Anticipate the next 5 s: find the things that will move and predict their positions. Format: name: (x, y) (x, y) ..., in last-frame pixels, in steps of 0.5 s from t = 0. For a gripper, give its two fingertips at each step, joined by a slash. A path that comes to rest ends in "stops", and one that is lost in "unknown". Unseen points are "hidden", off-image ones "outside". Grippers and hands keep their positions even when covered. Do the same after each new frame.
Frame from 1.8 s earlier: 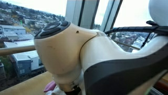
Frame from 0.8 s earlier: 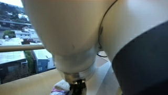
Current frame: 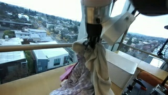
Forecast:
beige towel: (97, 70) (108, 49) (103, 57) (104, 56) (115, 37) (124, 26) (120, 30) (114, 45) (115, 59) (116, 64) hidden
purple checkered garment: (77, 79) (80, 78) (79, 81) (81, 82) (82, 82) stops
gripper: (95, 47)/(93, 50) (120, 11)/(117, 13) (114, 18)/(112, 20) (114, 28)/(112, 29) (125, 8)/(123, 9) outside (127, 9)/(125, 9) (117, 34)/(115, 35) (118, 59)/(116, 60) (118, 63)/(114, 65) (115, 48)/(108, 52)

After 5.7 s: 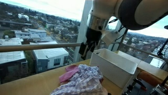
purple checkered garment: (82, 82) (83, 84) (83, 86) (83, 87) (83, 84) (86, 72) (97, 58) (113, 42) (128, 29) (136, 26) (134, 39)
pink cloth: (69, 73) (68, 74) (73, 73) (76, 73) (77, 69) (81, 50) (90, 30) (105, 13) (117, 5) (126, 4) (127, 13)
peach cloth: (83, 86) (83, 86) (85, 86) (86, 86) (87, 84) (94, 73) (100, 53) (111, 35) (123, 22) (131, 21) (129, 34)
dark blue cloth: (97, 91) (97, 91) (97, 91) (97, 91) (97, 91) (97, 91) (95, 89) (97, 84) (98, 82) stops
brown plush toy: hidden hidden hidden hidden (58, 94) (66, 92) (71, 87) (77, 81) (79, 83) stops
gripper: (91, 51)/(83, 57) (85, 70)/(77, 76) (88, 79)/(80, 86) (90, 84)/(86, 88) (89, 80)/(88, 81) (93, 60)/(92, 61) (102, 41)/(100, 42) (118, 23)/(116, 24) (134, 11)/(132, 11) (144, 9)/(142, 9) (137, 25)/(135, 25)

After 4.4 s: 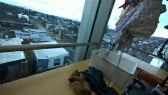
purple checkered garment: (136, 24) (135, 36) (126, 48) (119, 55) (117, 58) (115, 61) (114, 61) stops
pink cloth: (126, 3) (128, 10) (119, 27) (110, 39) (104, 47) (102, 52) (100, 54) stops
peach cloth: (131, 18) (130, 31) (122, 44) (116, 53) (113, 59) hidden hidden hidden hidden hidden hidden
gripper: (143, 8)/(141, 8) (139, 21)/(138, 21) (128, 37)/(127, 38) (120, 47)/(118, 47) (114, 53)/(113, 54) (113, 55)/(111, 56) (117, 48)/(111, 52) (113, 57)/(107, 66) (108, 59)/(108, 70) (105, 60)/(110, 70) (109, 61)/(116, 69)

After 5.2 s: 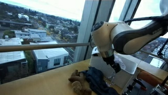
gripper: (108, 64)/(117, 71) (108, 69)/(117, 76) (109, 70)/(118, 77) (109, 71)/(118, 77) (111, 73)/(117, 77) (114, 76)/(115, 77) (113, 73)/(113, 73) (114, 57)/(114, 57) (122, 41)/(122, 41) (128, 46)/(128, 46) (130, 55)/(130, 55)

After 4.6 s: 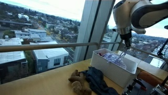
dark blue cloth: (98, 82) (98, 82) (98, 82) (98, 82) (98, 82) (98, 82) (98, 82) (98, 82) (97, 83) (96, 83) (96, 76)
brown plush toy: (79, 83) (79, 83) (79, 83) (79, 83) (79, 83) (79, 83) (79, 83) (79, 83) (77, 84) (74, 84) (72, 84)
gripper: (129, 48)/(129, 48) (131, 57)/(131, 58) (131, 69)/(131, 70) (127, 67)/(128, 71) (124, 50)/(124, 59) (109, 52)/(109, 63) (96, 64)/(94, 73) (96, 72)/(94, 80) (95, 79)/(94, 88) (93, 82)/(93, 87) (92, 70)/(92, 72)

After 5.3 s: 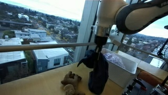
dark blue cloth: (96, 70) (110, 53) (114, 54) (114, 55) (113, 51) (111, 51) (110, 55) (110, 58) stops
gripper: (97, 58)/(96, 59) (112, 42)/(111, 43) (118, 46)/(117, 47) (117, 51)/(116, 51) (116, 47)/(115, 47) (114, 45)/(113, 46) (109, 57)/(108, 57) (109, 61)/(108, 62) (110, 58)/(107, 60) (109, 44)/(106, 48) (91, 53)/(87, 61)

